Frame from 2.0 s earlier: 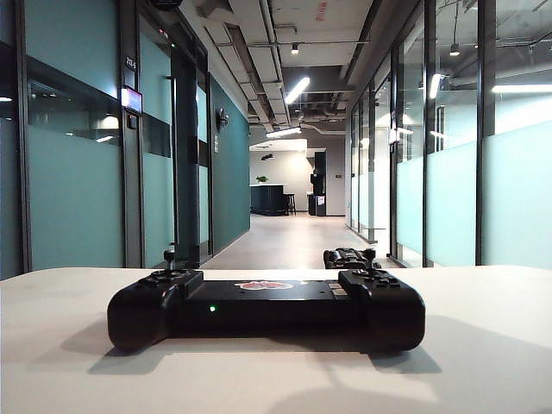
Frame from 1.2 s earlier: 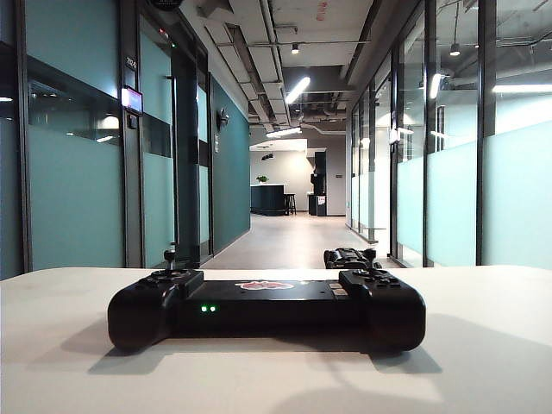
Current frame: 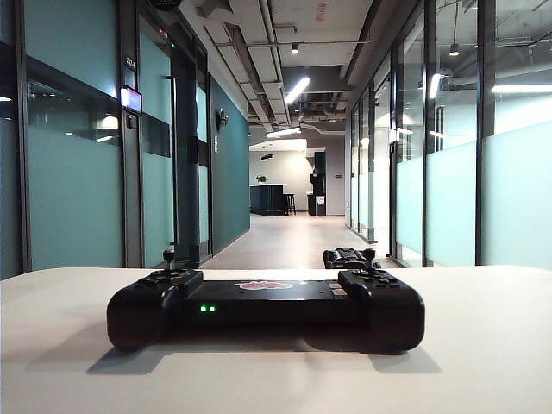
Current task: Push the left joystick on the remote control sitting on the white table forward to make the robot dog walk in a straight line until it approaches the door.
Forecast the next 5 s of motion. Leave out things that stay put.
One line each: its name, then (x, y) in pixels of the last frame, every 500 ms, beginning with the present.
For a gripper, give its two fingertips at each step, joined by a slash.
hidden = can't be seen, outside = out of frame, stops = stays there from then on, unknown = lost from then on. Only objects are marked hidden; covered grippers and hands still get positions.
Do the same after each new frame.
black remote control: (267, 309) (267, 309) (267, 309) (267, 309) (267, 309) (267, 309) (267, 309) (267, 308) (271, 308) (288, 309) (297, 308)
robot's left gripper: outside outside (76, 15)/(76, 15) (141, 60)/(141, 60) (151, 50)/(151, 50) (152, 48)/(152, 48) (152, 48)/(152, 48) (152, 48)/(152, 48) (152, 48)/(152, 48) (165, 91)/(165, 91) (188, 168)/(188, 168)
robot's right gripper: outside outside (441, 46)/(442, 46) (388, 116)/(389, 117) (351, 218)/(423, 238) (358, 276)/(431, 285) (350, 311)/(421, 316) (354, 334)/(419, 337) (360, 331)/(409, 333) (376, 334)/(426, 336) (388, 336)/(439, 338)

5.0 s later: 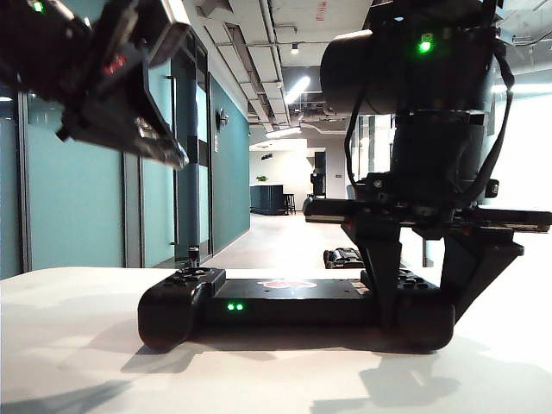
black robot dog: (348, 260) (348, 260) (348, 260) (348, 260) (347, 258) (344, 254) (341, 247) (338, 241) (335, 236) stops
robot's left gripper: (188, 167)/(188, 167) (194, 223)/(194, 223) (214, 252)/(214, 252) (219, 267)/(219, 267) (224, 269)/(224, 269) (224, 270)/(224, 270) (224, 270)/(224, 270) (224, 270)/(224, 270) (226, 259)/(226, 259) (188, 63)/(188, 63) outside
robot's right gripper: (388, 336)/(439, 338) (389, 335)/(440, 338) (389, 336)/(440, 339) (389, 336)/(440, 339) (389, 336)/(440, 339) (389, 336)/(440, 339) (389, 336)/(440, 339) (389, 336)/(440, 339) (390, 336)/(441, 339) (391, 336)/(442, 338) (377, 311)/(434, 314)

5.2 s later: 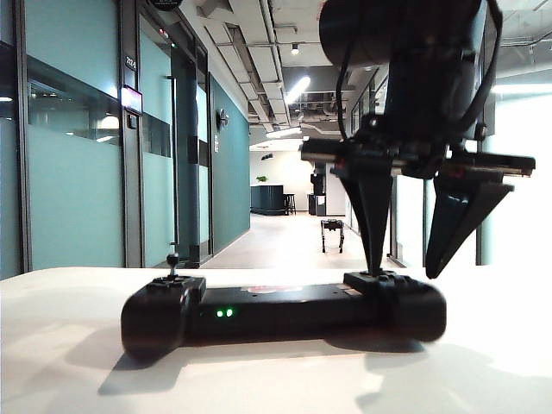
robot's right gripper: (375, 279)/(431, 281) (409, 210)/(412, 210) (431, 91)/(431, 91) (402, 72)/(402, 72) stops

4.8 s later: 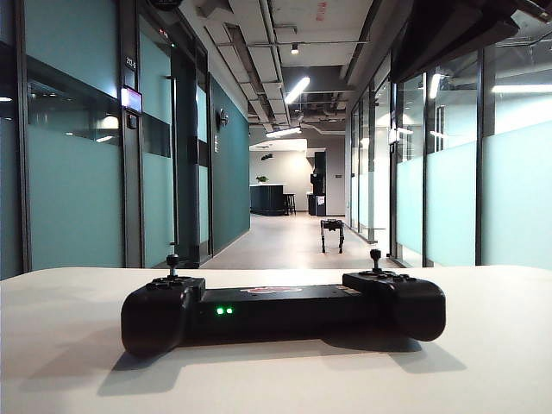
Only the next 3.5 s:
robot's right gripper: (402, 73)/(402, 73) (402, 73)/(402, 73) (462, 63)/(463, 63) outside outside outside outside outside

